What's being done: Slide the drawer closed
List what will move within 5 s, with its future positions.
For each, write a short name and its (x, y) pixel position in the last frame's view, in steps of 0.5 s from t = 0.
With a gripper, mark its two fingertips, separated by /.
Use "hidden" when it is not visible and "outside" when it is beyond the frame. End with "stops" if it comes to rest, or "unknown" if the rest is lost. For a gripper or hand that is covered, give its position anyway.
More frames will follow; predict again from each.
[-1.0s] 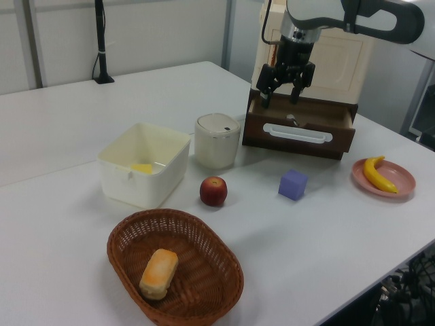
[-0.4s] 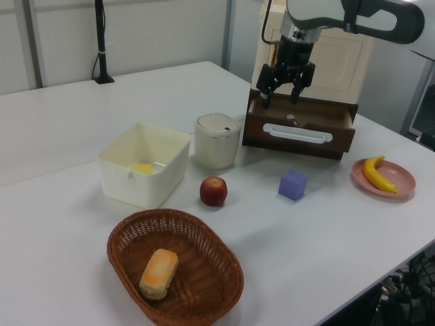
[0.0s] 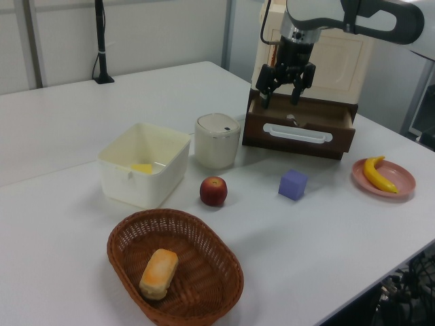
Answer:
dark brown drawer with white handle: (300, 124) (300, 124) (300, 124) (300, 124) (300, 124) (300, 124) (300, 123) (300, 123) (301, 121) (301, 118) (302, 113)
gripper: (292, 104)/(265, 107) (282, 112)/(274, 113) (278, 114)/(278, 114) (280, 131)/(280, 131) (276, 140)/(275, 140) (278, 137)/(278, 137) (283, 142)/(282, 142) (285, 137)/(284, 137) (285, 136)/(285, 135) (288, 129)/(288, 129) (295, 127)/(295, 127)

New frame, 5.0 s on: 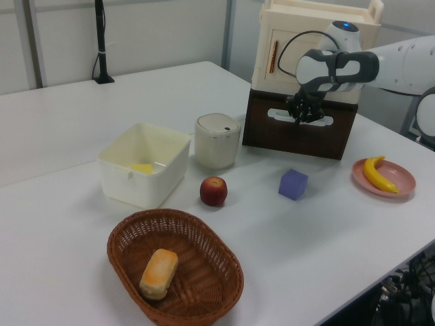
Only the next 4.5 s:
gripper: (295, 127)/(294, 127) (300, 119)/(299, 119) (300, 120)/(299, 119) (300, 120)/(300, 120) (270, 130)/(270, 130) (253, 122)/(253, 122) (290, 105)/(276, 106) (303, 91)/(277, 94) (308, 95)/(282, 98) (312, 99)/(286, 103)

